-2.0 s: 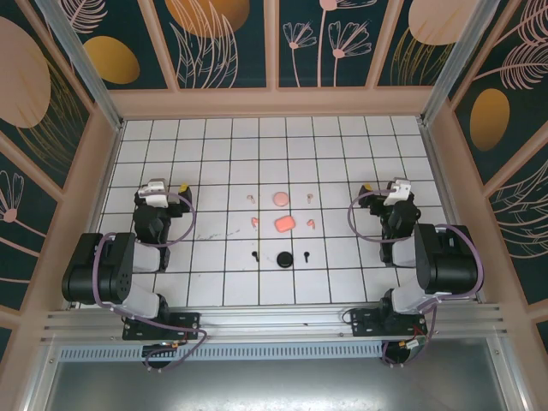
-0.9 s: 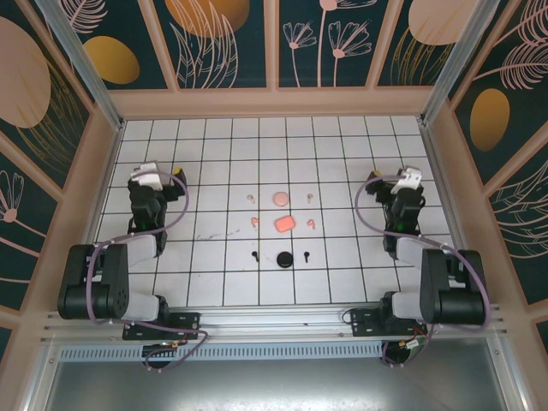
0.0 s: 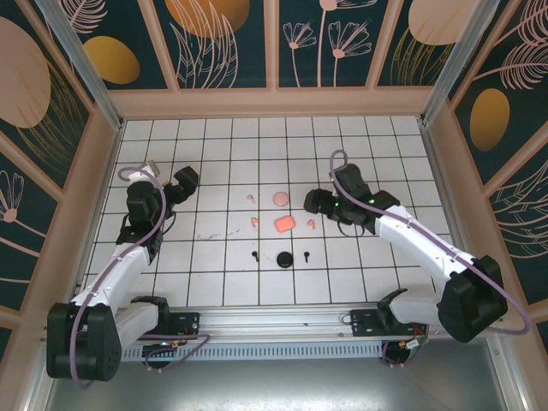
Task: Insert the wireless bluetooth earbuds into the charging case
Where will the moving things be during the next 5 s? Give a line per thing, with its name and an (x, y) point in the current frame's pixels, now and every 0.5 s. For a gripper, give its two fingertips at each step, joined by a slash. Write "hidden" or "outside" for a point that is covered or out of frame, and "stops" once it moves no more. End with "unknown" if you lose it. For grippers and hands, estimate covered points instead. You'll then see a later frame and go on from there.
robot's left gripper: (171, 182)/(191, 169) (185, 188)/(206, 175) (187, 191)/(210, 178) (189, 189)/(211, 177) stops
robot's right gripper: (310, 203)/(332, 210) (287, 244)/(308, 250) (279, 251)/(300, 258) (273, 252)/(293, 257) (275, 254)/(296, 259) (277, 256)/(294, 258) (278, 260)/(291, 256) (263, 247)/(284, 243) (271, 252)/(294, 261) stops

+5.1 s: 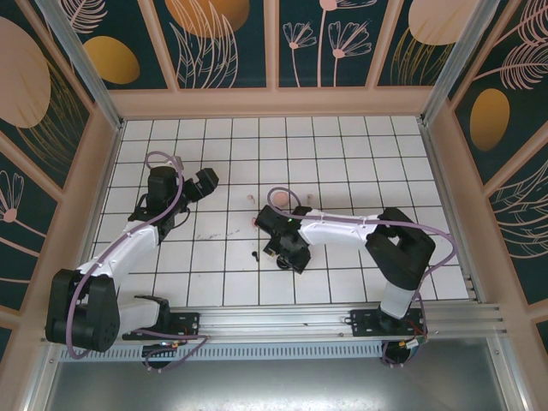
black round charging case: (285, 261) (285, 261) (286, 263) (283, 226) (275, 182) (270, 180) (270, 179) (271, 179) (271, 179) (273, 180) (282, 182)
robot's left gripper: (191, 187)/(213, 175) (191, 187)/(213, 175) (193, 187)/(214, 174) (207, 201)/(224, 191) (236, 201)/(248, 197) (253, 186)/(263, 184) (263, 182)/(269, 181) (263, 183)/(268, 182) (266, 183)/(268, 182) (268, 183)/(270, 182) (277, 183)/(279, 184)
robot's right gripper: (276, 254)/(295, 266) (279, 257)/(295, 266) (282, 258)/(294, 265) (283, 218)/(294, 227) (270, 176)/(279, 185) (265, 175)/(274, 185) (263, 175)/(273, 184) (263, 175)/(273, 184) (264, 175)/(273, 184) (276, 153)/(291, 170) (300, 172)/(316, 176)

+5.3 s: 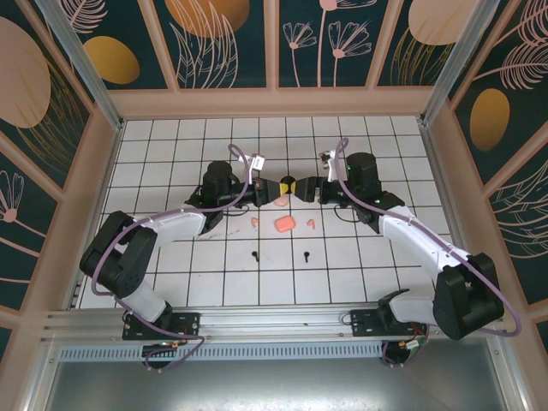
black round charging case: (288, 184) (289, 187) (290, 184) (290, 184) (289, 183) (289, 183) (290, 182) (291, 182) (292, 182) (295, 176) (298, 168)
robot's left gripper: (284, 186)/(286, 187) (286, 189)/(287, 189) (286, 186)/(287, 187) (286, 186)/(287, 186) (285, 185)/(286, 186) (285, 185)/(287, 186) (287, 184)/(288, 185) (288, 184)/(289, 185) (289, 185)/(290, 186) (284, 186)/(292, 189) (275, 161)/(286, 172)
robot's right gripper: (292, 186)/(305, 186) (293, 188)/(302, 188) (306, 191)/(315, 192) (296, 181)/(304, 182) (295, 182)/(302, 183) (297, 185)/(305, 186) (299, 185)/(304, 186) (298, 186)/(302, 186) (298, 184)/(299, 184) (300, 179)/(300, 179) (306, 168)/(306, 168)

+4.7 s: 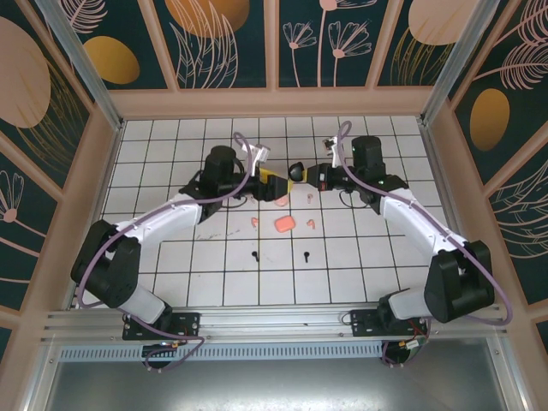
black round charging case: (296, 172) (295, 174) (290, 183) (287, 183) (284, 184) (262, 171) (226, 146) (199, 142) (189, 141) stops
robot's left gripper: (278, 176)/(291, 183) (277, 171)/(286, 179) (280, 178)/(286, 185) (283, 183)/(287, 188) (284, 185)/(286, 187) (257, 169)/(259, 170) (215, 145)/(219, 146) (199, 146)/(203, 145) (191, 145)/(195, 144) stops
robot's right gripper: (303, 174)/(304, 174) (303, 172)/(303, 172) (297, 184)/(297, 184) (295, 182)/(295, 181) (293, 181)/(297, 179) (296, 182)/(312, 177) (268, 251)/(283, 248) (253, 250)/(265, 248) (251, 255)/(261, 254) stops

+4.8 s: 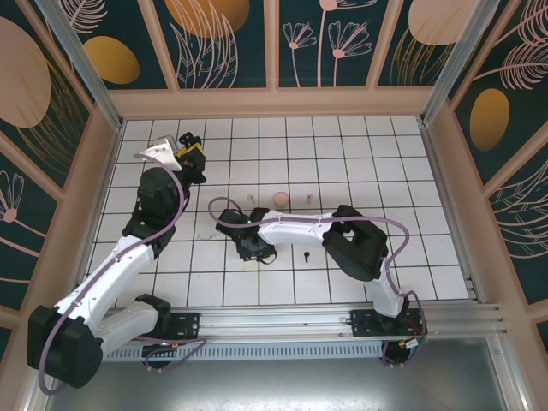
black round charging case: (190, 142) (193, 143) (203, 148) (222, 167) (238, 179) (252, 177) (266, 174) (268, 173) stops
robot's left gripper: (192, 147)/(196, 146) (194, 147)/(198, 146) (202, 148)/(206, 148) (220, 176)/(223, 178) (245, 188)/(249, 191) (264, 174)/(267, 177) (267, 175)/(270, 179) stops
robot's right gripper: (252, 253)/(260, 252) (253, 252)/(258, 251) (260, 239)/(264, 239) (283, 184)/(287, 184) (272, 159)/(277, 159) (266, 163)/(270, 162) (266, 165)/(270, 163) (267, 164)/(271, 162) (268, 163)/(271, 162) (269, 168)/(272, 167) (268, 171)/(271, 170)

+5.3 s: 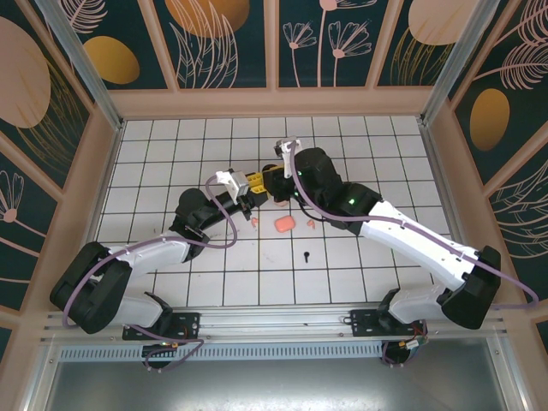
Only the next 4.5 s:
robot's right gripper: (265, 174)/(271, 172) (285, 153)/(307, 152) (310, 218)/(328, 221) (308, 252)/(319, 253) (304, 253)/(315, 254) (302, 253)/(312, 253) (303, 252)/(311, 252) (302, 252)/(311, 252) (304, 253)/(310, 252) (302, 239)/(306, 239)

